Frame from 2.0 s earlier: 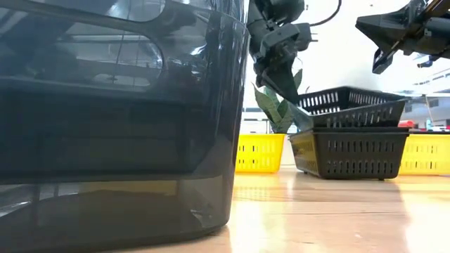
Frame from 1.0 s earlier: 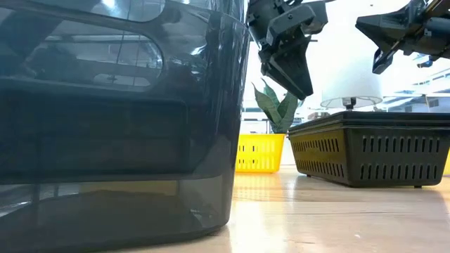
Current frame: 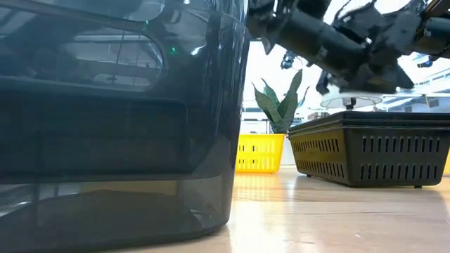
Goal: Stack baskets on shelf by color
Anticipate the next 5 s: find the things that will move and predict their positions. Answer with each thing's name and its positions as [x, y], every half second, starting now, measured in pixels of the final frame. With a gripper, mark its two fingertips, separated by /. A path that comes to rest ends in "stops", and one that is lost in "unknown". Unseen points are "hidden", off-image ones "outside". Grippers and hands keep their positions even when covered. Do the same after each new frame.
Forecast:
black plastic basket: [370, 142] [369, 141] [365, 141] [354, 141] [344, 139] [343, 140] [343, 140] [343, 140] [343, 140] [345, 140] [352, 142]
nested black plastic baskets: [369, 153] [367, 152] [364, 152] [353, 151] [342, 150] [342, 151] [342, 151] [342, 151] [342, 151] [343, 151] [350, 153]
yellow plastic basket: [426, 154] [426, 154] [424, 153] [419, 151] [401, 135] [365, 97] [316, 84] [259, 88] [241, 97] [236, 115] [236, 127]
yellow plastic basket: [247, 153] [247, 153] [244, 153] [240, 153] stops
robot's left gripper: [397, 90]/[413, 85] [397, 124]/[419, 121] [405, 128]/[428, 126] [399, 141]/[410, 141] [406, 122]/[408, 122] [365, 63]/[366, 62] [301, 53]/[302, 53] [246, 58]/[246, 58] [236, 61]/[235, 61] [225, 92]/[224, 93] [231, 97]/[227, 97]

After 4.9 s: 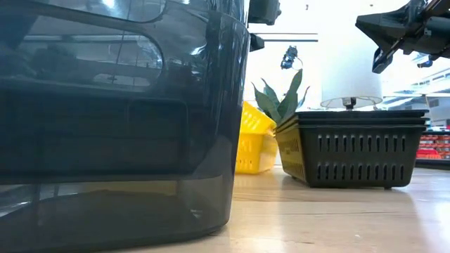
yellow plastic basket: [236, 124] [236, 136] [236, 148] stops
nested translucent grey bins: [112, 119] [112, 119] [112, 119] [112, 119] [112, 119] [112, 119] [112, 119] [100, 119] [70, 119] [85, 97] [101, 65]
robot's left gripper: [230, 97]/[228, 97] [231, 89]/[220, 91] [209, 109]/[202, 110] [200, 44]/[197, 40] [175, 28]/[167, 23] [153, 18]/[150, 14] [143, 54]/[141, 34] [127, 113]/[120, 103] [115, 131]/[113, 130] [116, 110]/[115, 110] [147, 63]/[147, 62]

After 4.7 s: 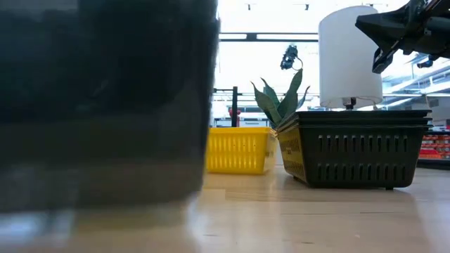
nested translucent grey bins: [91, 88] [107, 49] [149, 54] [164, 77] [178, 98] [191, 110] [193, 111] [196, 113] [199, 114] stops
robot's left gripper: [132, 87]/[132, 86] [156, 72]/[156, 71] [172, 86]/[172, 85] [184, 94]/[184, 94] [195, 96]/[195, 96] [199, 112]/[199, 112] [202, 115]/[202, 115] [206, 115]/[205, 115] [210, 111]/[208, 112] [213, 92]/[212, 92] [230, 59]/[227, 55]

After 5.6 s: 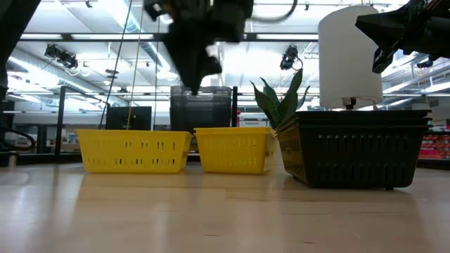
black plastic basket: [354, 142] [354, 142] [354, 142] [354, 142] [354, 142] [354, 142] [354, 142] [354, 142] [359, 142] [371, 143] [373, 143]
nested black plastic baskets: [352, 153] [352, 153] [352, 153] [352, 153] [352, 153] [352, 153] [352, 153] [352, 153] [357, 153] [369, 153] [372, 153]
yellow plastic basket: [236, 148] [236, 148] [236, 148] [236, 148] [236, 148] [236, 148] [236, 148] [236, 148] [242, 148] [252, 148] [255, 148]
yellow plastic basket: [236, 153] [236, 153] [236, 153] [236, 153] [236, 153] [236, 153] [236, 153] [236, 153] [242, 153] [252, 153] [255, 153]
yellow plastic basket: [134, 150] [134, 150] [134, 150] [132, 146] [127, 125] [173, 97] [222, 81] [237, 92] [246, 110] [256, 120] [255, 137]
robot's left gripper: [194, 96]/[187, 89] [170, 121]/[164, 118] [180, 124]/[177, 123] [172, 151]/[170, 154] [147, 141]/[146, 141] [159, 79]/[159, 79] [190, 80]/[190, 80] [209, 92]/[209, 92] [215, 112]/[215, 112] [223, 113]/[218, 114] [234, 104]/[201, 107]

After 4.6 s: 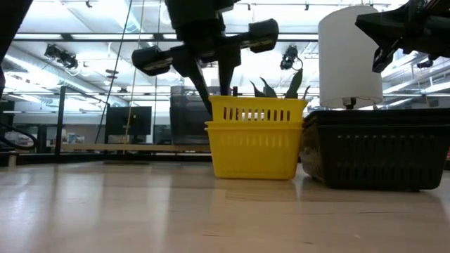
yellow plastic basket: [255, 148] [255, 148] [255, 148] [246, 139] [223, 119] [201, 99] [148, 101] [123, 112] [143, 125] [150, 127] [150, 127]
yellow plastic basket: [255, 153] [255, 153] [255, 153] [246, 145] [223, 124] [201, 103] [148, 104] [123, 115] [143, 127] [150, 129] [150, 129]
yellow plastic basket: [257, 122] [255, 141] [255, 141] [246, 133] [223, 113] [201, 94] [148, 97] [123, 109] [143, 123] [150, 125] [150, 125]
robot's left gripper: [226, 114]/[214, 117] [239, 97]/[210, 96] [263, 84]/[264, 73] [268, 128]/[269, 129] [246, 153]/[245, 154] [191, 101]/[190, 100] [120, 98]/[120, 98] [107, 115]/[106, 115] [134, 126]/[133, 126] [146, 127]/[145, 127] [149, 121]/[145, 126]

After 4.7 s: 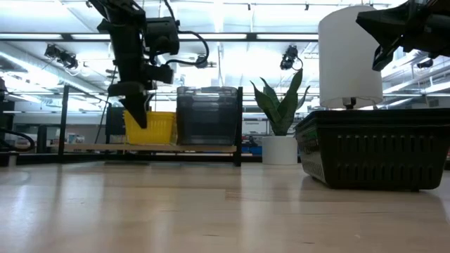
black plastic basket: [373, 143] [373, 143] [373, 143] [373, 143] [373, 143] [373, 143] [373, 142] [347, 128] [281, 96] [209, 59] [130, 55]
nested black plastic baskets: [372, 153] [372, 153] [372, 153] [372, 153] [372, 153] [372, 153] [371, 153] [347, 141] [281, 108] [209, 68] [131, 63]
robot's left gripper: [148, 126]/[146, 127] [152, 107]/[148, 113] [187, 65]/[187, 64] [229, 50]/[234, 39] [310, 59]/[325, 39] [369, 87]/[402, 64] [365, 142]/[385, 139] [338, 138]/[339, 138] [270, 101]/[270, 101] [201, 55]/[201, 55] [119, 49]/[119, 49]

